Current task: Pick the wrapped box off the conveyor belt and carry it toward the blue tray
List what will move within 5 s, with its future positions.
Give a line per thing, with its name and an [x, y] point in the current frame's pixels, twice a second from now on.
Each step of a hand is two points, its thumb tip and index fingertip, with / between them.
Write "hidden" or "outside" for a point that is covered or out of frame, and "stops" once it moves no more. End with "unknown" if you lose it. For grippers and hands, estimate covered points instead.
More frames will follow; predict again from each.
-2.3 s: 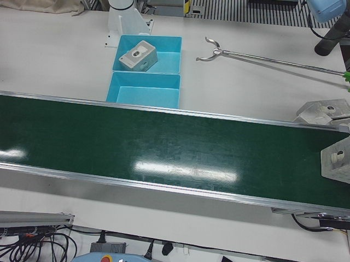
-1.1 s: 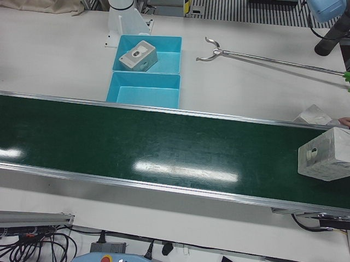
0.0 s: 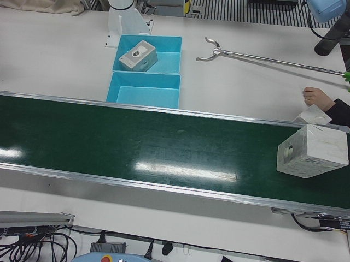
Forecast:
large wrapped white box: [312, 151] [301, 150] [290, 148] [278, 147] [267, 146] [256, 144] [245, 143] [234, 141] [223, 140] [212, 139] [201, 138]
small wrapped white box: [312, 118] [312, 118] [312, 118] [312, 118] [312, 118] [312, 118] [311, 118] [303, 116] [295, 113] [290, 108] [290, 99]
human hand on the right: [306, 90]/[304, 91] [307, 90]/[305, 91] [308, 91]/[306, 92] [309, 91]/[307, 92] [310, 91]/[307, 92] [312, 90]/[309, 91] [314, 91]/[309, 91] [312, 100]/[305, 103] [310, 109]/[301, 115] [306, 109]/[294, 117] [307, 105]/[291, 113]

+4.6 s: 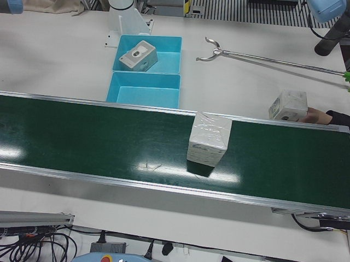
large wrapped white box: [209, 139] [198, 137] [186, 136] [174, 135] [163, 134] [152, 133] [141, 131] [131, 130] [121, 129] [111, 128] [105, 123]
small wrapped white box: [289, 106] [291, 96] [293, 85] [293, 88] [292, 93] [296, 85] [302, 69] [299, 74] [303, 79] [314, 86] [319, 88]
left robot hand: outside outside outside outside outside [17, 88]/[26, 138] [46, 80]/[42, 136] [65, 85]/[60, 131] [80, 92]/[73, 133] [89, 101]/[82, 140] [86, 100]/[87, 131]
human hand on the right: [305, 108]/[293, 116] [308, 104]/[291, 112] [310, 99]/[290, 109] [311, 97]/[293, 107] [311, 96]/[298, 106] [314, 91]/[299, 100] [318, 85]/[295, 91] [315, 83]/[292, 92] [313, 89]/[290, 99] [313, 102]/[289, 109] [308, 98]/[294, 100]

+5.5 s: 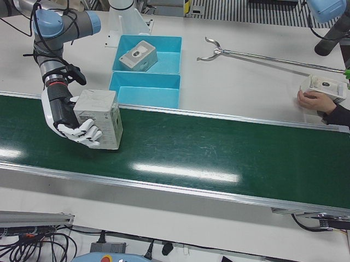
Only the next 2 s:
large wrapped white box: [98, 119] [112, 87] [125, 56] [126, 51] [126, 51]
small wrapped white box: [323, 90] [311, 95] [298, 101] [298, 96] [299, 92]
left robot hand: [84, 99]/[92, 121] [96, 70]/[104, 88] [107, 41]/[116, 55] [108, 35]/[119, 55] [108, 34]/[119, 58]
human hand on the right: [304, 94]/[300, 91] [305, 91]/[300, 94] [307, 89]/[300, 97] [310, 90]/[297, 102] [312, 91]/[295, 104]

